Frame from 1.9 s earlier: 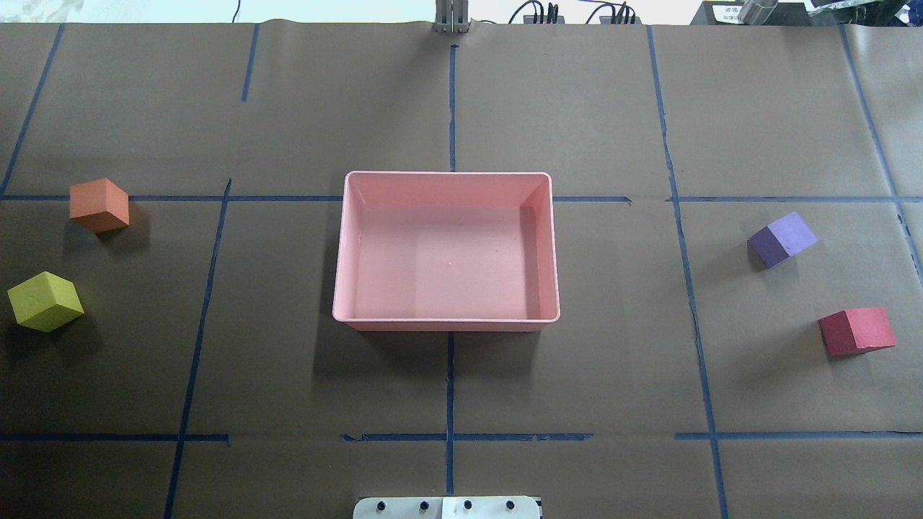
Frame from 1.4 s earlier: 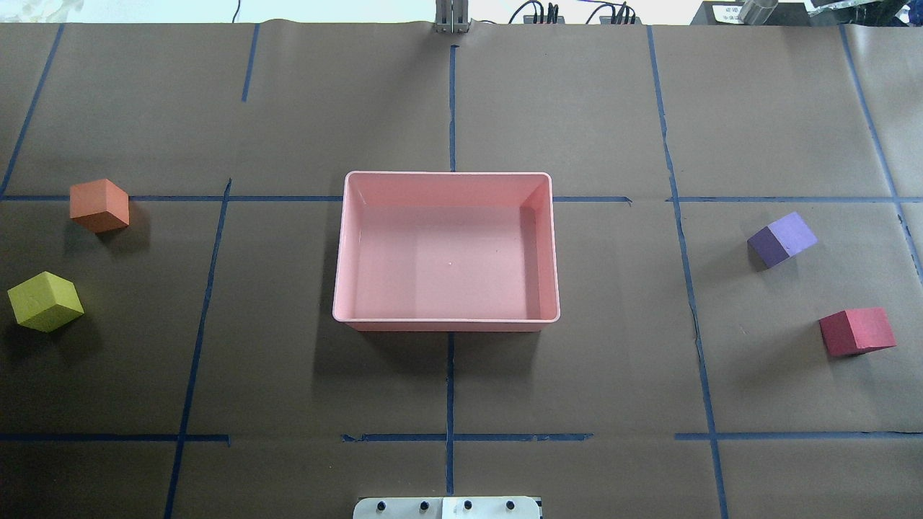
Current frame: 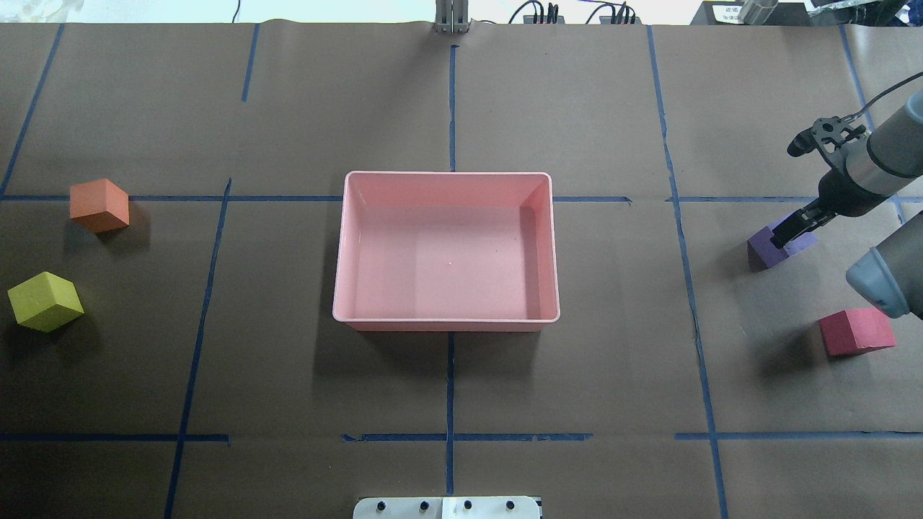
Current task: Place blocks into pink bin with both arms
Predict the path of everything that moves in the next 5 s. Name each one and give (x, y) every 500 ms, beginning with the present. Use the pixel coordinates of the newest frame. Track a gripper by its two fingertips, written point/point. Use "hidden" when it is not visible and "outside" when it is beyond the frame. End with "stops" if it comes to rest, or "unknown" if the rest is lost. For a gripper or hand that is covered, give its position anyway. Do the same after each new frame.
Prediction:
purple block: (782, 239) (782, 239) (756, 223) (659, 206) (553, 239) (518, 280) (501, 288) stops
robot's left gripper: outside outside outside outside outside outside outside outside outside/(28, 201) (29, 203)/(82, 192) (57, 196)/(108, 186)
robot's right gripper: (774, 243)/(814, 222) (759, 246)/(794, 228) (735, 225)/(763, 213) (652, 186)/(687, 181) (531, 227)/(569, 231) (494, 269)/(536, 274) (498, 239)/(558, 246) (578, 184)/(637, 183) (718, 158)/(772, 143) (826, 171)/(875, 149) (840, 181)/(888, 158)

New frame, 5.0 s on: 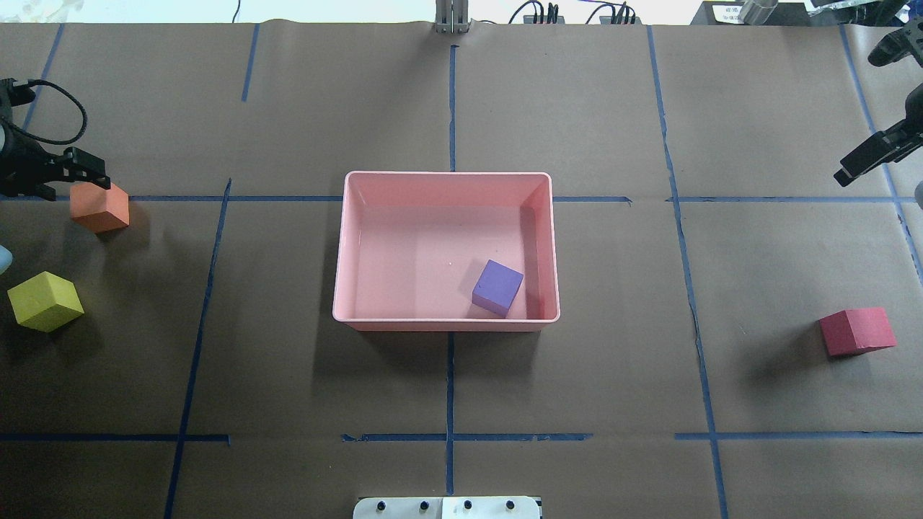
orange block: (99, 205) (99, 205) (105, 199) (129, 151) (251, 139) (379, 194) (417, 245) (424, 258) stops
robot's left gripper: (56, 196)/(107, 185) (75, 214)/(125, 205) (88, 217)/(123, 211) (118, 166)/(149, 163) (247, 148)/(278, 144) (366, 205)/(403, 201) (380, 228)/(438, 226) stops
robot's right gripper: (839, 180)/(888, 158) (844, 184)/(893, 162) (846, 186)/(895, 163) (848, 189)/(897, 167) (872, 222)/(919, 199) (910, 268)/outside (919, 290)/outside (871, 299)/outside (846, 321)/(898, 309) (839, 339)/(889, 325) (831, 335)/(870, 324)

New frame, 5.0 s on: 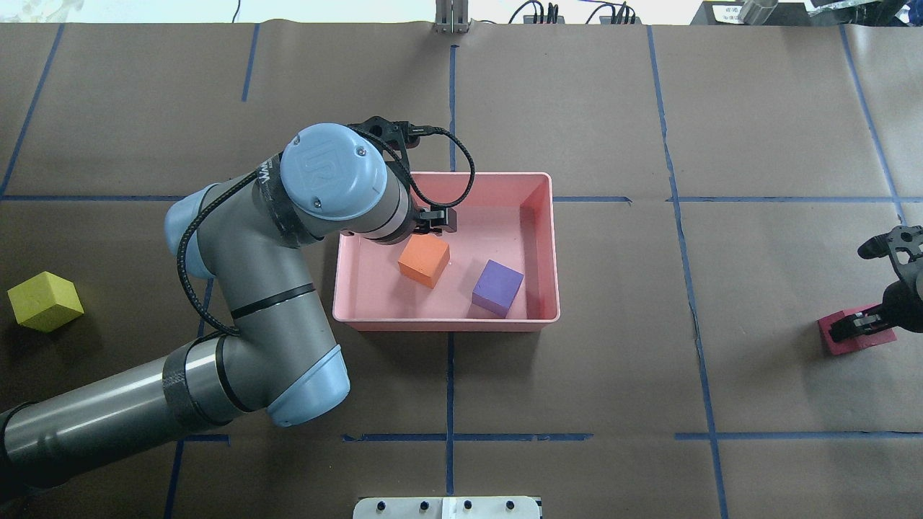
red block: (857, 330) (803, 294) (731, 258) (615, 224) (528, 209) (507, 230) (515, 225) stops
robot's left gripper: (379, 230)/(437, 228) (377, 230)/(436, 230) (326, 221)/(384, 229) (230, 186)/(283, 208) (119, 179)/(166, 209) (58, 222)/(101, 254) (32, 247)/(64, 286) (22, 264)/(48, 306) (21, 274)/(46, 314) (29, 277)/(54, 315) (53, 289)/(69, 315)
robot's right gripper: (831, 335)/(872, 324) (800, 315)/(833, 305) (713, 257)/(750, 252) (591, 214)/(633, 216) (494, 205)/(535, 211) (467, 205)/(526, 213) (478, 210)/(537, 218) (490, 215)/(549, 222) stops

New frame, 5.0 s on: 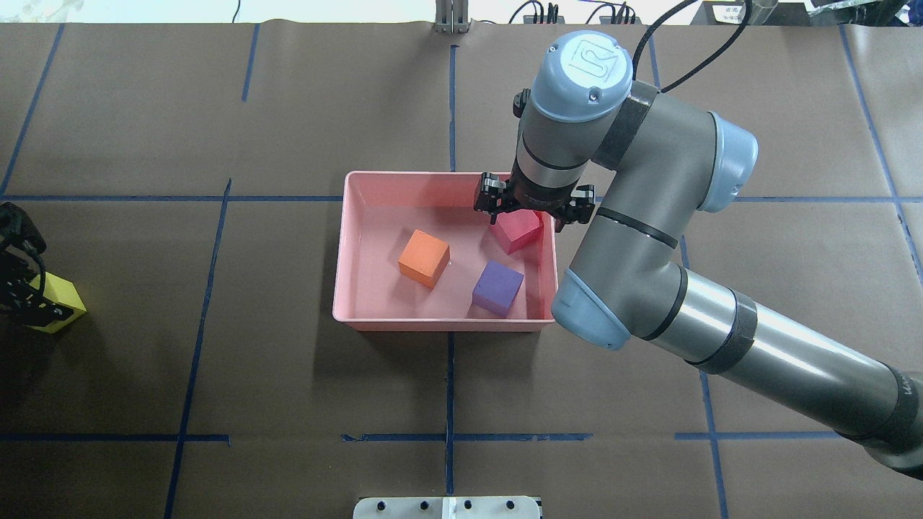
yellow block: (49, 303) (85, 249) (120, 195) (262, 218) (348, 231) (375, 237) (382, 242) stops
robot's left gripper: (52, 289)/(68, 315) (68, 266)/(84, 288) (115, 189)/(146, 201) (247, 197)/(287, 198) (348, 226)/(389, 222) (327, 208)/(389, 208) (241, 187)/(303, 200) (71, 137)/(128, 161) outside outside outside
robot's right gripper: (495, 219)/(555, 226) (495, 218)/(555, 225) (521, 221)/(581, 224) (596, 201)/(655, 195) (675, 192)/(731, 178) (715, 196)/(770, 179) (831, 203)/(883, 179) outside outside outside outside

